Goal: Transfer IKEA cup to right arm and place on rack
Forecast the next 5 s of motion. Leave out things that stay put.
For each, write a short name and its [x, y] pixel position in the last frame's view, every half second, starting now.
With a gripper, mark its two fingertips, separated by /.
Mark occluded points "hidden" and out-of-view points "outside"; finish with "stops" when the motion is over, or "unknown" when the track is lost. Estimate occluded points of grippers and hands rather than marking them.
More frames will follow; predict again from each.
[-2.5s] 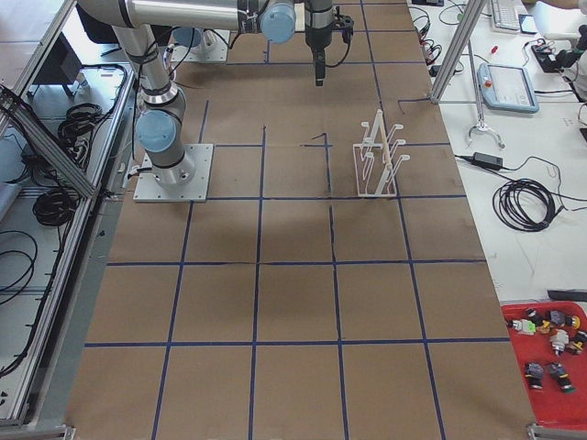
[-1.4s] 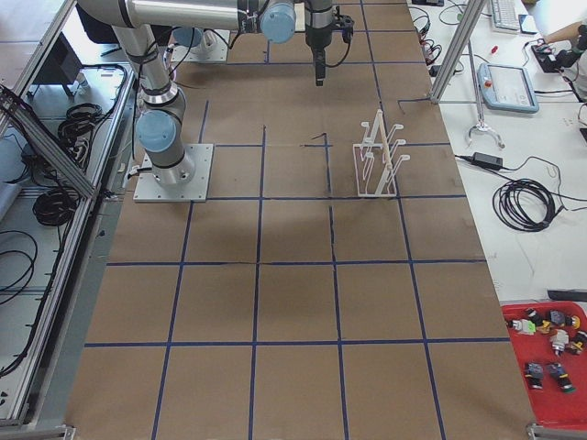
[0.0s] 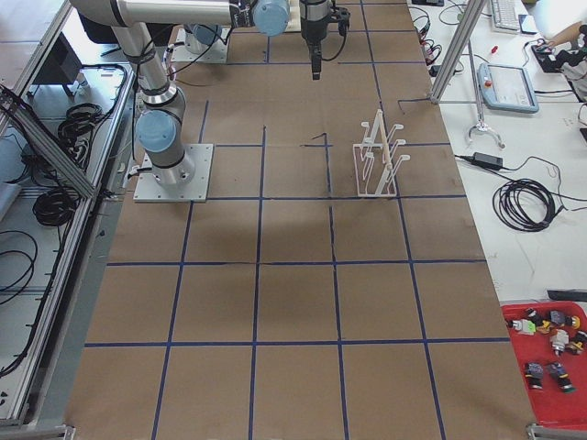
robot's left gripper: outside outside [313, 2]/[312, 12] [314, 13]/[313, 22] [313, 15]/[312, 24] [314, 16]/[313, 22] [314, 13]/[314, 13] outside outside outside outside
robot's right gripper: [315, 61]/[316, 79] [315, 62]/[316, 80] [315, 63]/[316, 81] [318, 65]/[319, 83] [328, 65]/[329, 83] [338, 58]/[339, 78] [343, 40]/[342, 65] [335, 28]/[329, 55] [333, 19]/[327, 47] [332, 17]/[324, 44] [330, 23]/[322, 49]

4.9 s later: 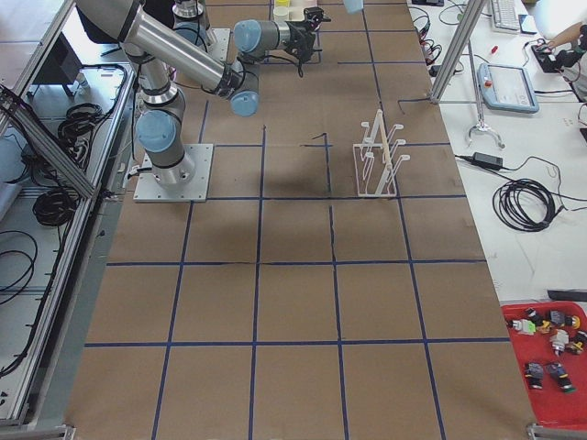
light blue cup: [353, 2] [343, 9] [333, 17] [325, 22] [322, 24] [321, 26] [322, 28] [322, 31] [322, 32] [323, 33] [328, 34]
robot's left gripper: outside [339, 4]/[338, 4] [323, 15]/[322, 15] [316, 23]/[315, 23] [313, 24]/[312, 24] [312, 25]/[311, 25] [312, 25]/[311, 25] [312, 25]/[311, 25] [312, 25]/[311, 25] [312, 25]/[312, 25] [319, 21]/[307, 22]

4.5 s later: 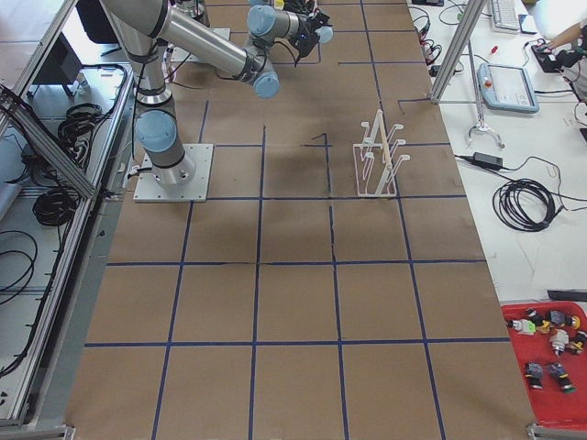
light blue cup: [323, 33] [328, 34] [333, 35] [350, 45] [371, 60] [386, 77] [401, 94] [409, 108] [405, 116] [402, 119] [399, 128]
robot's left gripper: [312, 25]/[312, 25] [318, 21]/[307, 22] [326, 13]/[309, 14] [337, 4]/[327, 7] outside/[339, 1] outside outside outside outside outside outside
robot's right gripper: [331, 27]/[320, 41] [331, 26]/[320, 41] [336, 26]/[326, 40] [359, 38]/[350, 55] [384, 51]/[378, 71] [399, 67]/[397, 86] [414, 82]/[416, 97] [415, 103]/[416, 117] [411, 109]/[412, 124] [409, 110]/[410, 124] [406, 107]/[407, 126]

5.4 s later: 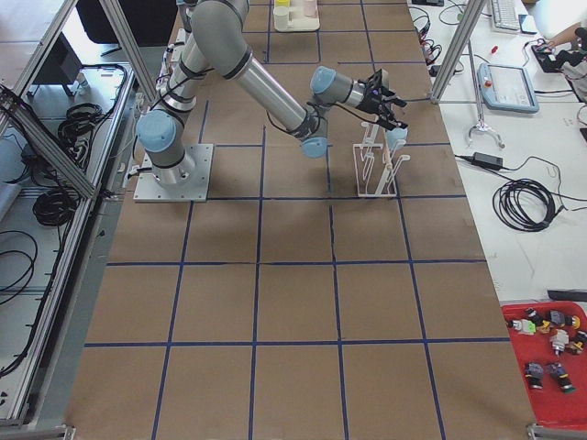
white cup: [282, 17] [282, 17] [282, 17] [282, 17] hidden hidden hidden hidden hidden [358, 2] [349, 7]
robot's left gripper: outside [282, 0]/[280, 10] [281, 14]/[280, 23] [281, 15]/[280, 25] [281, 19]/[281, 23] [287, 11]/[287, 12] outside outside outside outside [344, 10]/[344, 10]
robot's right gripper: [407, 106]/[408, 126] [412, 96]/[414, 117] [414, 70]/[416, 91] [396, 38]/[399, 62] [374, 12]/[373, 43] [363, 14]/[358, 43] [362, 14]/[354, 42] [359, 14]/[349, 40] [357, 20]/[345, 45] [359, 24]/[345, 46] [361, 28]/[345, 48]

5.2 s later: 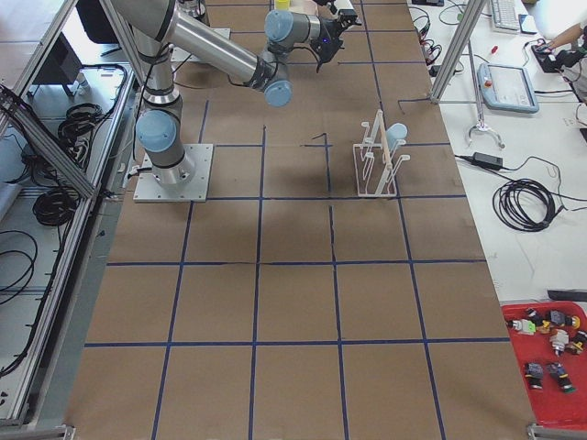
white cup: [345, 9] [343, 15] [340, 21] [339, 27] [340, 27] [341, 27] [342, 27] [342, 26] [344, 28] [359, 40] [374, 53]
robot's left gripper: [337, 14]/[337, 14] [330, 22]/[330, 22] [329, 22]/[328, 22] [329, 22]/[329, 22] [329, 22]/[329, 22] [329, 22]/[329, 22] [330, 22]/[329, 22] [331, 21]/[329, 21] [336, 19]/[326, 20] [343, 7]/[327, 8] outside
robot's right gripper: [360, 25]/[345, 46] [354, 23]/[338, 43] [347, 22]/[331, 41] [346, 19]/[330, 38] [348, 19]/[331, 38] [351, 19]/[335, 38] [350, 20]/[336, 37] [349, 21]/[338, 34] [350, 20]/[338, 34] [357, 23]/[345, 36] [382, 36]/[371, 53]

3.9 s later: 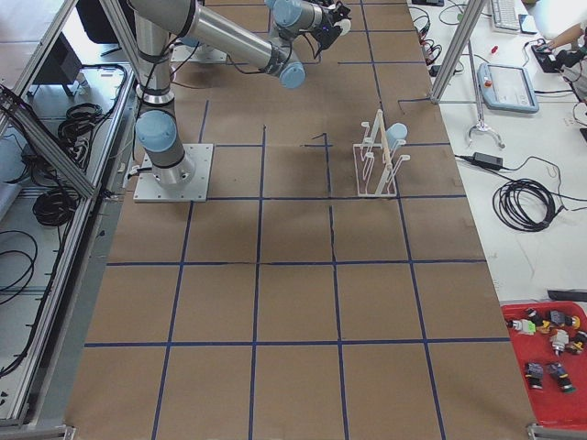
white cup: [341, 26] [356, 38] [372, 50] [386, 64] [399, 87] [411, 109] [419, 130] [417, 141] [411, 152] [401, 162] [399, 165]
robot's left gripper: [335, 20]/[327, 20] [341, 11]/[325, 12] outside outside outside outside outside stops
robot's right gripper: [350, 20]/[338, 34] [355, 21]/[343, 35] [377, 33]/[366, 49] [396, 55]/[388, 75] [407, 80]/[403, 101] [418, 103]/[418, 121] [430, 122]/[432, 139] [429, 134]/[431, 150] [419, 141]/[420, 157] [415, 139]/[416, 161] [422, 130]/[424, 152]

